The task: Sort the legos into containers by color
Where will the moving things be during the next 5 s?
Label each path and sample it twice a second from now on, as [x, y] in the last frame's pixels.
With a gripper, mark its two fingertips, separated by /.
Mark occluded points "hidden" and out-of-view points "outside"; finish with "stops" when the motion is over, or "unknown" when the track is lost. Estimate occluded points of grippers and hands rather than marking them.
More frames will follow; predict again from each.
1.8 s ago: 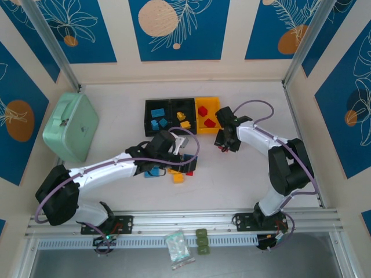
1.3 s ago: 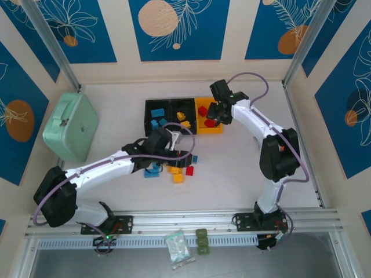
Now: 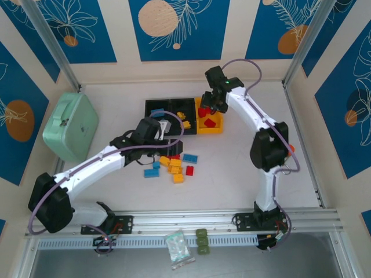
long blue lego brick: [151, 173] [151, 173] [151, 173] hidden hidden hidden hidden hidden hidden [161, 120] [161, 120]
robot's left gripper: [167, 147]/[181, 147] [148, 159]/[164, 159] [138, 170]/[156, 170] [141, 173]/[158, 173] [144, 171]/[157, 171] [145, 149]/[158, 149] [149, 124]/[162, 124] [155, 110]/[167, 110] [152, 110]/[165, 109] [148, 110]/[162, 109] [147, 134]/[161, 133]
robot's right gripper: [206, 106]/[218, 109] [203, 138]/[216, 139] [192, 171]/[203, 169] [191, 174]/[202, 172] [191, 174]/[202, 172] [188, 171]/[199, 169] [184, 153]/[195, 152] [183, 149]/[194, 148] [188, 149]/[199, 149] [191, 153]/[202, 153] [195, 156]/[210, 159]

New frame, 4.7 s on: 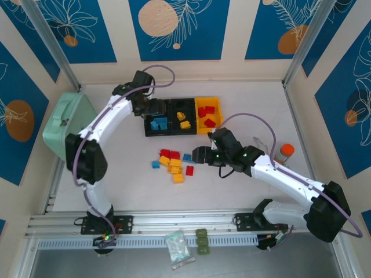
long blue lego brick: [190, 158] [190, 158] [190, 158] hidden hidden hidden hidden hidden [157, 116] stops
robot's left gripper: [146, 112]/[161, 111] [144, 149]/[158, 148] [140, 169]/[153, 165] [141, 168]/[154, 165] [140, 171]/[152, 166] [138, 173]/[150, 167] [138, 175]/[151, 169] [139, 176]/[151, 170] [137, 175]/[149, 170] [140, 172]/[152, 168] [145, 169]/[159, 168]
robot's right gripper: [195, 156]/[207, 157] [193, 155]/[210, 158] [184, 156]/[201, 158] [187, 158]/[199, 159] [182, 145]/[194, 146] [166, 120]/[177, 120] [159, 108]/[170, 109] [155, 109]/[169, 110] [157, 114]/[171, 114] [183, 142]/[196, 141] [196, 169]/[208, 169]

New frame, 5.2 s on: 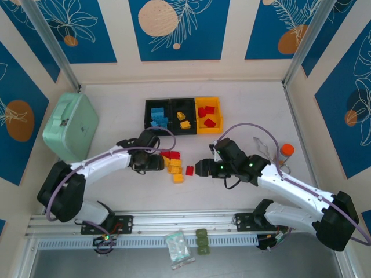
robot's left gripper: [147, 167]/[160, 166] [152, 164]/[159, 164] [150, 158]/[155, 159] [151, 130]/[156, 129] [157, 110]/[162, 109] [158, 105]/[166, 104] [155, 107]/[164, 106] [149, 130]/[158, 129] [148, 160]/[157, 158] [146, 169]/[156, 166] [147, 169]/[156, 165]
robot's right gripper: [197, 169]/[209, 170] [197, 169]/[208, 170] [195, 169]/[206, 170] [183, 156]/[194, 157] [182, 149]/[193, 150] [195, 148]/[206, 150] [193, 150]/[204, 152] [192, 158]/[204, 159] [191, 165]/[204, 167] [187, 168]/[200, 170] [192, 170]/[198, 171]

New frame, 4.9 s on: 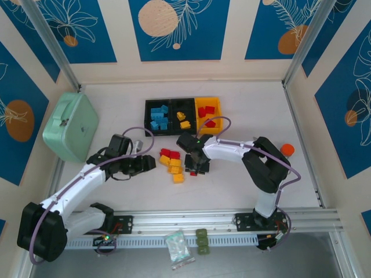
red lego brick: [194, 171] [200, 159] [207, 129] [210, 113] [210, 115] stops
yellow lego brick: [178, 178] [178, 178] [178, 178] [178, 178] [178, 178] [178, 178] [178, 178] [178, 178] [178, 178] [181, 170] [184, 161]
robot's left gripper: [146, 169]/[156, 166] [157, 169]/[166, 167] [170, 160]/[179, 159] [170, 161]/[180, 159] [170, 161]/[180, 159] [170, 161]/[179, 160] [161, 161]/[171, 160] [144, 171]/[155, 168] [140, 178]/[150, 174] [140, 180]/[150, 176] [144, 177]/[154, 173]
robot's right gripper: [192, 171]/[199, 171] [199, 157]/[204, 158] [211, 120]/[217, 122] [209, 107]/[215, 109] [210, 108]/[217, 110] [208, 108]/[217, 110] [204, 114]/[214, 115] [188, 150]/[200, 150] [176, 177]/[189, 175] [175, 179]/[186, 176] [179, 169]/[187, 168]

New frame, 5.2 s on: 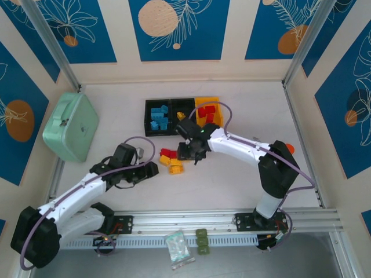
yellow lego brick: [185, 158] [187, 117] [186, 103] [185, 107] [184, 108] stops
robot's left gripper: [147, 176]/[157, 171] [153, 166]/[163, 162] [154, 166]/[163, 161] [154, 166]/[163, 161] [151, 164]/[161, 160] [155, 161]/[166, 161] [156, 160]/[169, 163] [159, 160]/[169, 163] [160, 159]/[167, 162] [158, 153]/[165, 155] [171, 133]/[178, 134]
robot's right gripper: [183, 157]/[192, 157] [185, 114]/[193, 115] [182, 100]/[190, 101] [181, 104]/[192, 106] [181, 106]/[192, 107] [199, 148]/[210, 149] [203, 164]/[213, 166] [202, 163]/[212, 165] [202, 165]/[213, 167] [200, 165]/[210, 167] [202, 158]/[212, 160]

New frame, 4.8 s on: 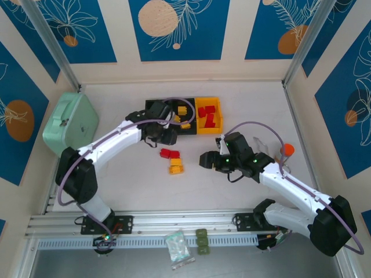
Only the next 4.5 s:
yellow lego brick: [176, 170] [176, 170] [176, 170] [176, 170] [176, 170] [176, 170] [176, 170] [176, 170] [182, 160] [185, 127]
robot's left gripper: [166, 139]/[173, 140] [180, 122]/[187, 123] [181, 112]/[189, 113] [178, 114]/[188, 116] [156, 141]/[167, 142] [139, 171]/[151, 170] [135, 179]/[147, 177] [136, 181]/[148, 177] [143, 178]/[154, 175] [147, 169]/[158, 166]
robot's right gripper: [200, 162]/[210, 164] [205, 153]/[215, 156] [211, 155]/[220, 159] [211, 155]/[221, 159] [200, 162]/[211, 164] [179, 166]/[196, 165] [170, 170]/[188, 167] [172, 173]/[185, 170] [180, 159]/[193, 157] [182, 122]/[195, 122]

